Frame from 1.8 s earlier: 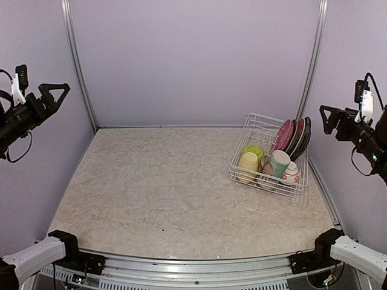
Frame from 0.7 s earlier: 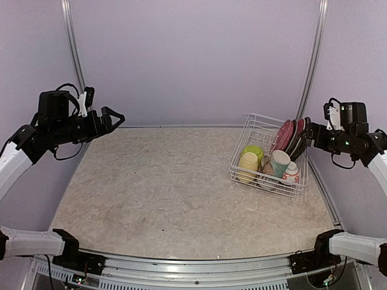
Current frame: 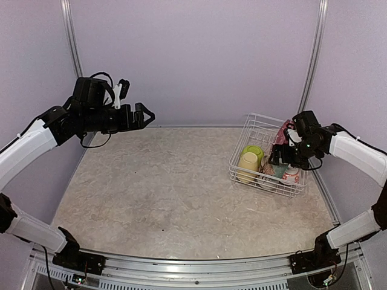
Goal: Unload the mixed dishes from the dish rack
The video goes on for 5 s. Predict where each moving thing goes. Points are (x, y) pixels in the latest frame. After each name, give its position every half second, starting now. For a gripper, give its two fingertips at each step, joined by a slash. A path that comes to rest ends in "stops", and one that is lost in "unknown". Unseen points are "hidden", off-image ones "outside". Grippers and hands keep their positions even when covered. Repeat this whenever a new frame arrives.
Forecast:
tall teal and cream patterned mug: (273, 170) (273, 170) (272, 170) (273, 170) (276, 169) (276, 163) (274, 154) (261, 133) (224, 127) (188, 132) (172, 131)
robot's left gripper: (132, 121)/(154, 117) (129, 129)/(149, 124) (132, 130)/(152, 125) (138, 135)/(158, 130) (137, 135)/(153, 125) (140, 137)/(155, 127) (144, 143)/(158, 132) (146, 141)/(158, 129) (149, 137)/(157, 122) (152, 141)/(154, 123) (155, 142)/(155, 129)
robot's right gripper: (269, 161)/(290, 164) (269, 163)/(290, 166) (268, 157)/(284, 160) (270, 157)/(287, 160) (276, 155)/(292, 160) (278, 152)/(295, 157) (278, 136)/(294, 144) (271, 114)/(285, 124) (234, 109)/(244, 121) (197, 122)/(203, 135) (185, 117)/(188, 131)

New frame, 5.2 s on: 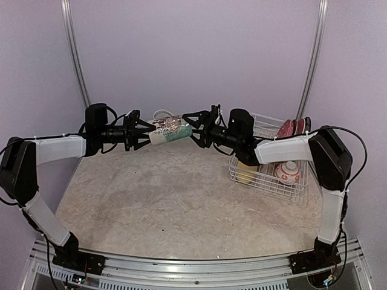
tall teal and cream patterned mug: (170, 129) (166, 131) (166, 132) (162, 138) (132, 148) (97, 154) (87, 160) (88, 160) (93, 155) stops
robot's left gripper: (155, 138)/(155, 128) (155, 131)/(154, 128) (154, 131)/(154, 129) (151, 133)/(151, 132) (134, 140)/(135, 138) (103, 147)/(104, 146) (94, 153)/(95, 152) (92, 155)/(97, 153) (86, 147)/(100, 141) (90, 132)/(108, 122) (102, 126)/(120, 119)
robot's right gripper: (183, 117)/(186, 131) (180, 118)/(182, 133) (180, 120)/(181, 134) (183, 125)/(186, 142) (186, 121)/(199, 134) (198, 127)/(221, 131) (214, 133)/(239, 133) (214, 131)/(238, 130) (217, 135)/(241, 133) (231, 146)/(257, 144) (241, 160)/(265, 159)

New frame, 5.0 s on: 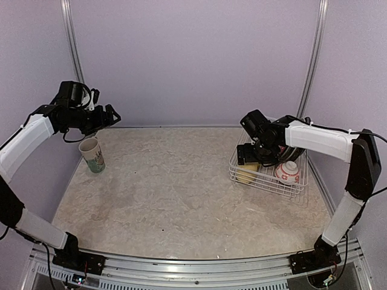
pale yellow mug: (247, 167) (247, 167) (248, 165) (250, 162) (256, 159) (265, 154) (248, 143) (214, 154) (182, 167) stops
robot's left gripper: (103, 126)/(120, 118) (103, 126)/(121, 119) (104, 127)/(122, 120) (105, 129)/(123, 121) (107, 129)/(124, 121) (113, 130)/(128, 121) (136, 133)/(144, 121) (159, 146)/(160, 129) (154, 150)/(165, 136) (155, 158)/(168, 147) (144, 154)/(156, 141)
robot's right gripper: (240, 161)/(264, 160) (236, 163)/(256, 163) (237, 162)/(255, 163) (242, 153)/(260, 155) (249, 148)/(267, 151) (261, 139)/(277, 146) (249, 128)/(261, 136) (220, 132)/(220, 132) (204, 136)/(208, 137) (192, 164)/(206, 152) (196, 174)/(203, 156)

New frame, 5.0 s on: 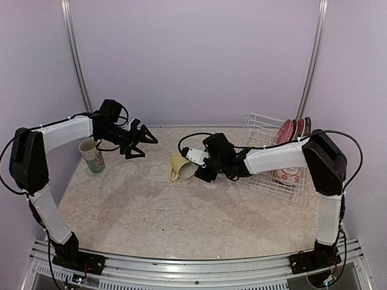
pale yellow mug: (182, 167) (182, 167) (182, 167) (180, 167) (184, 170) (194, 163) (194, 171) (188, 177) (185, 180) (186, 188) (169, 178)
robot's left gripper: (145, 155)/(157, 142) (142, 151)/(153, 137) (140, 149)/(150, 134) (138, 148)/(147, 133) (141, 146)/(149, 130) (162, 153)/(175, 150) (168, 172)/(183, 181) (173, 175)/(183, 183) (174, 176)/(183, 185) (178, 184)/(180, 185) (172, 180)/(174, 182)
robot's right gripper: (196, 173)/(204, 155) (189, 172)/(194, 156) (185, 167)/(188, 158) (184, 159)/(185, 158) (191, 167)/(192, 166) (202, 164)/(203, 164) (200, 172)/(201, 172) (195, 177)/(196, 177) (191, 180)/(192, 179) (191, 185)/(192, 184) (188, 177)/(199, 175)

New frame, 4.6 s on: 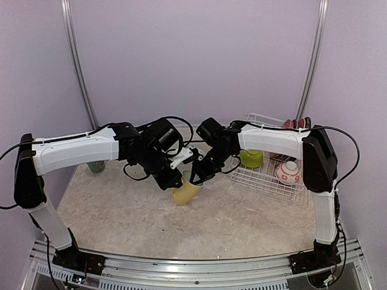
pale yellow mug: (186, 188) (163, 174) (140, 159) (125, 149) (122, 147) hidden hidden (113, 157) stops
robot's left gripper: (178, 183)/(179, 185) (170, 177)/(172, 179) (142, 155)/(144, 156) (119, 145)/(121, 145) (115, 148)/(117, 148) (113, 156)/(116, 156) (108, 160)/(122, 157) (103, 153)/(125, 142) (121, 124)/(130, 98) (123, 127)/(130, 101) (129, 127)/(144, 110)
robot's right gripper: (191, 184)/(192, 184) (191, 170)/(205, 169) (206, 144)/(223, 144) (211, 143)/(229, 143) (216, 137)/(236, 137) (221, 134)/(242, 134) (225, 136)/(246, 135) (228, 138)/(250, 138) (234, 145)/(257, 144) (238, 145)/(261, 143) (262, 159)/(286, 159)

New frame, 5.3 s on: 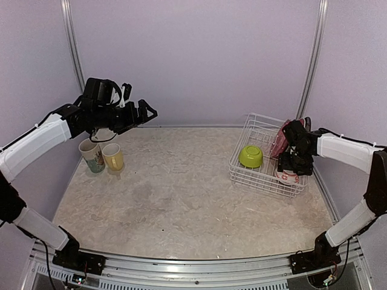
white bowl with red pattern: (287, 173) (287, 173) (287, 173) (287, 173) (286, 173) (283, 172) (278, 165) (263, 154) (239, 146) (211, 149) (198, 149)
robot's left gripper: (137, 123)/(156, 114) (142, 124)/(163, 123) (144, 126)/(165, 126) (144, 129)/(164, 129) (144, 130)/(164, 129) (141, 130)/(160, 126) (140, 131)/(160, 124) (149, 129)/(164, 120) (169, 139)/(176, 127) (184, 150)/(188, 137) (187, 150)/(189, 139)
robot's right gripper: (281, 169)/(301, 171) (282, 160)/(299, 166) (283, 165)/(299, 169) (284, 163)/(297, 167) (286, 164)/(295, 167) (283, 162)/(293, 165) (279, 156)/(288, 160) (273, 142)/(280, 148) (244, 137)/(250, 143) (216, 137)/(221, 143) (199, 142)/(203, 148)

